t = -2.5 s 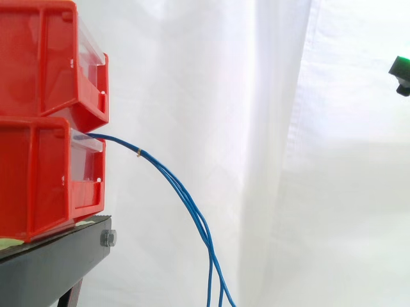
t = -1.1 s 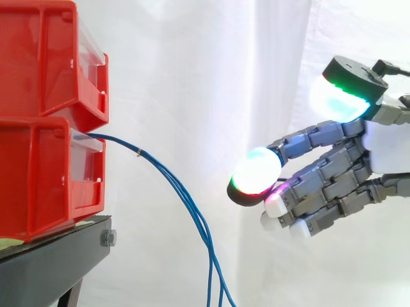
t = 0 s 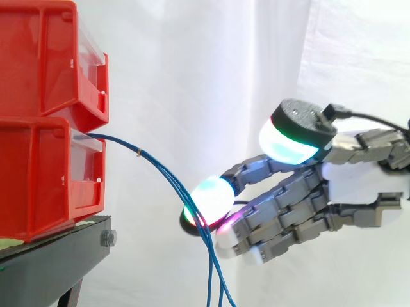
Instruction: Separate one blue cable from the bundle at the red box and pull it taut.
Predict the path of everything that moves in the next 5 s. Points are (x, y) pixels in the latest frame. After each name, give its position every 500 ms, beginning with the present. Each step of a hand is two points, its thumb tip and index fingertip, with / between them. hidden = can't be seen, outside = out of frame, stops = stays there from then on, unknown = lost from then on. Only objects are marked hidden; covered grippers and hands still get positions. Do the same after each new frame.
single blue cable: (187, 200) (187, 200) (187, 200) (187, 200) (187, 200) (187, 200) (187, 200) (190, 198) (197, 192) (204, 187) (195, 194)
tied bundle of blue cables: (188, 198) (188, 198) (188, 198) (188, 198) (188, 198) (188, 198) (188, 198) (191, 197) (199, 193) (207, 189) (197, 194)
five-fingered robot hand: (269, 147)/(204, 189) (234, 182)/(174, 226) (237, 179)/(177, 228) (213, 213)/(152, 251) (205, 206)/(149, 244) (200, 183)/(147, 223) (196, 165)/(146, 207) (193, 156)/(147, 193) (194, 144)/(146, 180) (195, 132)/(146, 168) (186, 133)/(138, 166)

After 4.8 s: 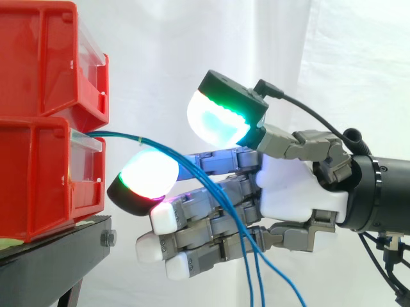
single blue cable: (209, 184) (192, 196) (195, 194) (193, 197) stops
tied bundle of blue cables: (211, 186) (193, 196) (197, 195) (194, 197) stops
five-fingered robot hand: (195, 124)/(145, 160) (181, 136)/(138, 169) (181, 137)/(143, 169) (184, 140)/(145, 172) (185, 136)/(150, 166) (182, 155)/(148, 184) (180, 146)/(147, 172) (178, 140)/(146, 163) (175, 150)/(148, 167) (177, 147)/(151, 169) (179, 142)/(153, 168)

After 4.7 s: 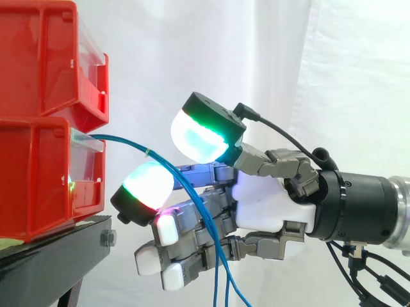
single blue cable: (193, 197) (193, 197) (197, 193) (196, 194) (196, 194) (196, 193) (196, 193) (197, 193) (206, 187) (212, 183) (214, 180)
tied bundle of blue cables: (195, 198) (195, 198) (198, 194) (197, 194) (197, 194) (197, 194) (197, 193) (198, 193) (208, 187) (212, 184) (214, 183)
five-fingered robot hand: (179, 142)/(152, 169) (179, 141)/(154, 168) (173, 140)/(151, 162) (176, 139)/(150, 163) (178, 140)/(150, 164) (180, 142)/(149, 166) (180, 143)/(149, 167) (177, 144)/(149, 163) (176, 145)/(150, 152) (182, 142)/(155, 149) (180, 139)/(162, 148)

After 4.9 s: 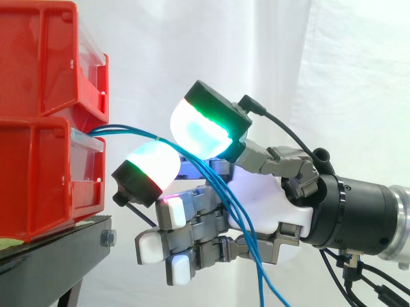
single blue cable: (215, 180) (210, 182) (214, 180) (220, 177) (221, 177) (222, 177) (222, 177) (224, 175) (231, 171) (224, 173) (218, 177)
tied bundle of blue cables: (215, 182) (210, 183) (214, 181) (220, 178) (220, 179) (221, 178) (221, 179) (224, 178) (229, 175) (223, 175) (219, 178)
five-fingered robot hand: (178, 136)/(161, 148) (190, 155)/(167, 149) (189, 148)/(171, 149) (186, 134)/(176, 148) (192, 134)/(178, 151) (190, 132)/(179, 152) (201, 153)/(179, 153) (184, 131)/(183, 152) (198, 157)/(187, 148) (179, 121)/(181, 151) (186, 137)/(181, 151)

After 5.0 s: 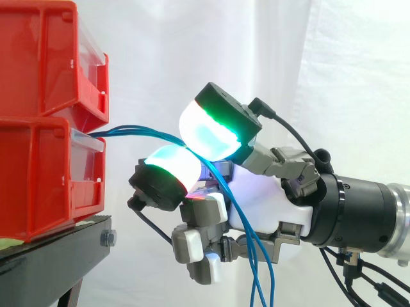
single blue cable: (218, 177) (222, 175) (227, 172) (228, 172) (223, 174) (215, 177) (212, 178) (214, 176) (216, 175) (212, 184) (217, 181)
tied bundle of blue cables: (219, 178) (216, 181) (214, 186) (215, 187) (216, 187) (215, 187) (216, 185) (217, 185) (217, 185) (212, 190) (209, 193)
five-fingered robot hand: (186, 137)/(181, 151) (196, 151)/(183, 151) (201, 163)/(185, 149) (202, 163)/(186, 147) (194, 145)/(181, 151) (185, 139)/(178, 151) (180, 137)/(176, 151) (179, 128)/(176, 150) (181, 119)/(176, 150) (178, 139)/(177, 161) (182, 145)/(183, 163)

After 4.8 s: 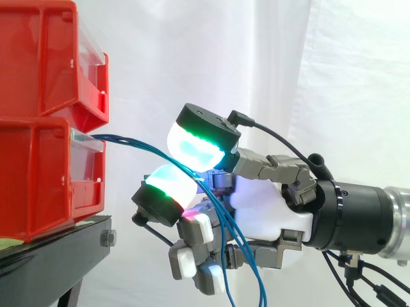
single blue cable: (209, 191) (228, 167) (247, 143) (257, 137) (253, 151) (248, 161) (247, 166) (262, 171) (279, 177) (282, 164) (282, 161)
tied bundle of blue cables: (209, 194) (209, 191) (210, 189) (211, 188) (212, 189) (212, 190) (209, 192) (212, 191) (217, 190) stops
five-fingered robot hand: (176, 154)/(178, 170) (191, 132)/(191, 153) (206, 110)/(205, 137) (219, 103)/(213, 131) (223, 119)/(215, 141) (219, 137)/(218, 150) (222, 145)/(222, 157) (274, 161)/(272, 171) (338, 178)/(333, 188) (338, 162)/(333, 171) (335, 157)/(330, 166)

